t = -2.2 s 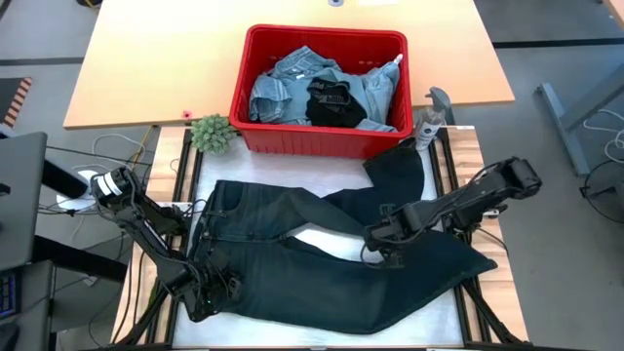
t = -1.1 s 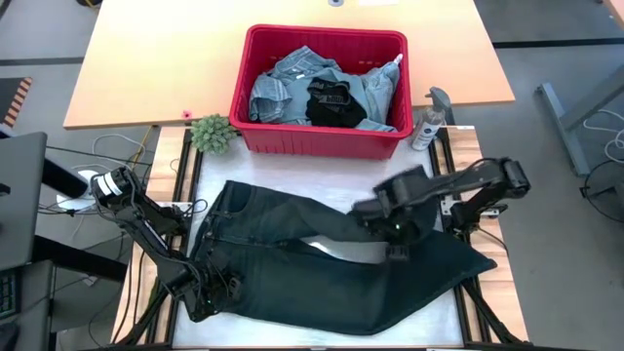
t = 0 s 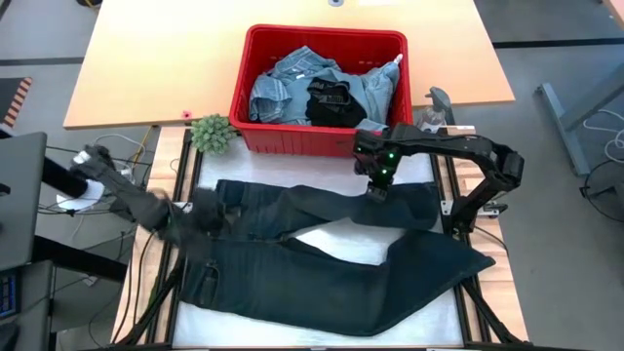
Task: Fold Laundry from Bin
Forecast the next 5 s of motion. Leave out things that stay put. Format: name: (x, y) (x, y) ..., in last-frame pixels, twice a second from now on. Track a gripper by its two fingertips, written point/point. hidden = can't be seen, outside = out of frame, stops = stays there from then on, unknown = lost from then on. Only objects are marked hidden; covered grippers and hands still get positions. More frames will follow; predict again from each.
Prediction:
robot's left gripper: (245, 202)/(249, 205) (232, 171)/(242, 173) (248, 183)/(254, 188) (247, 182)/(252, 188) (244, 192)/(246, 196) (235, 184)/(236, 184) (224, 187)/(224, 187) stops
robot's right gripper: (371, 198)/(371, 197) (367, 199)/(368, 194) (363, 198)/(364, 192) (358, 197)/(360, 191) (356, 195)/(357, 190) (356, 193)/(358, 187) (365, 171)/(370, 165) (373, 172)/(376, 166) (407, 220)/(414, 212) (407, 225)/(417, 215) (411, 224)/(411, 223)

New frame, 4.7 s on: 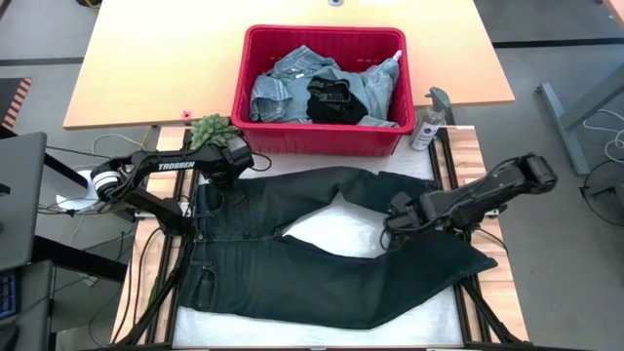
robot's right gripper: (408, 218)/(410, 216) (406, 210)/(407, 209) (412, 190)/(413, 190) (423, 164)/(426, 162) (418, 151)/(421, 147) (404, 160)/(406, 156) (419, 185)/(425, 171) (426, 191)/(434, 176) (435, 178)/(435, 178) (415, 153)/(416, 153) (414, 144)/(414, 143)

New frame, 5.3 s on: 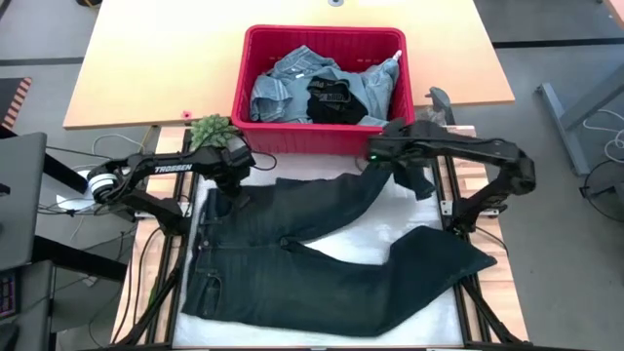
robot's left gripper: (238, 195)/(238, 195) (236, 195)/(236, 195) (221, 193)/(222, 195) (227, 189)/(235, 197) (237, 182)/(243, 189) (248, 175)/(253, 183) (280, 194)/(281, 203) (285, 206)/(286, 214) stops
robot's right gripper: (402, 143)/(403, 143) (375, 186)/(375, 186) (373, 198)/(373, 197) (367, 198)/(374, 191) (368, 205)/(380, 197) (384, 211)/(397, 206) (391, 216)/(404, 210) (390, 221)/(402, 215) (401, 219)/(401, 219) (401, 185)/(401, 185) (418, 139)/(418, 139)

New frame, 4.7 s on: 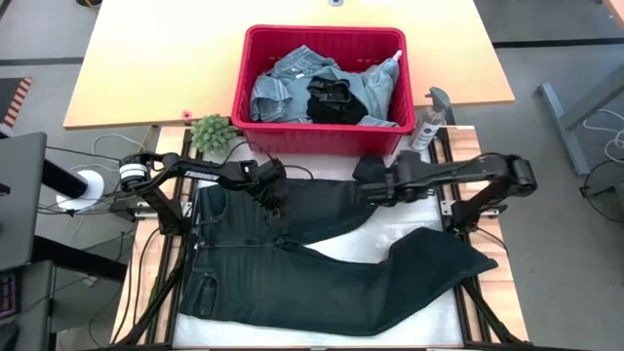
robot's right gripper: (403, 168)/(403, 168) (428, 134)/(429, 134) (435, 138)/(440, 139) (418, 132)/(429, 134) (387, 181)/(398, 183) (394, 186)/(407, 181) (393, 186)/(400, 174) (401, 189)/(407, 176) (394, 191)/(400, 179) (403, 176)/(403, 176) (422, 182)/(422, 182)

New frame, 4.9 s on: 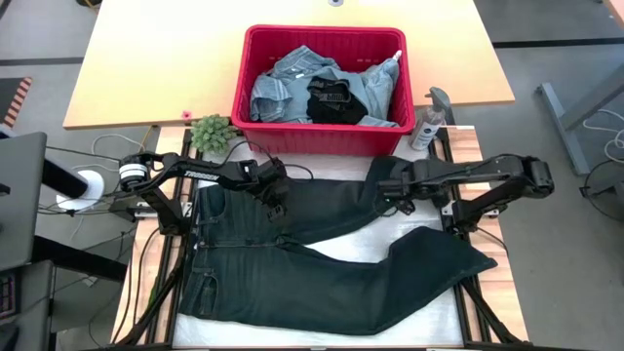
robot's left gripper: (284, 200)/(287, 209) (283, 200)/(286, 208) (283, 195)/(286, 203) (261, 173)/(265, 181) (251, 172)/(255, 183) (240, 176)/(245, 190) (238, 189)/(241, 197) (238, 188)/(238, 189) (239, 182)/(239, 182) stops
robot's right gripper: (420, 182)/(420, 181) (425, 182)/(426, 182) (437, 180)/(441, 182) (432, 181)/(441, 182) (429, 181)/(439, 181) (429, 180)/(439, 179) (429, 180)/(439, 178) (426, 174)/(436, 173) (413, 157)/(423, 153) (413, 168)/(423, 165) (405, 171)/(419, 167)

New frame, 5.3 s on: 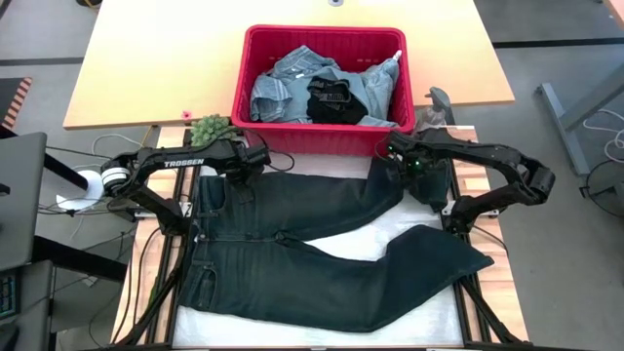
robot's left gripper: (242, 181)/(242, 181) (237, 179)/(238, 180) (233, 171)/(233, 171) (230, 178)/(230, 179) (222, 185)/(223, 185) (206, 184)/(206, 185) stops
robot's right gripper: (407, 177)/(416, 175) (405, 164)/(405, 164) (406, 166)/(407, 166) (406, 180)/(407, 180) (402, 194)/(403, 194) (406, 192)/(410, 192) (395, 173)/(407, 167) (382, 156)/(390, 144) (390, 161)/(396, 149) (383, 167)/(387, 156) (383, 166)/(383, 166)

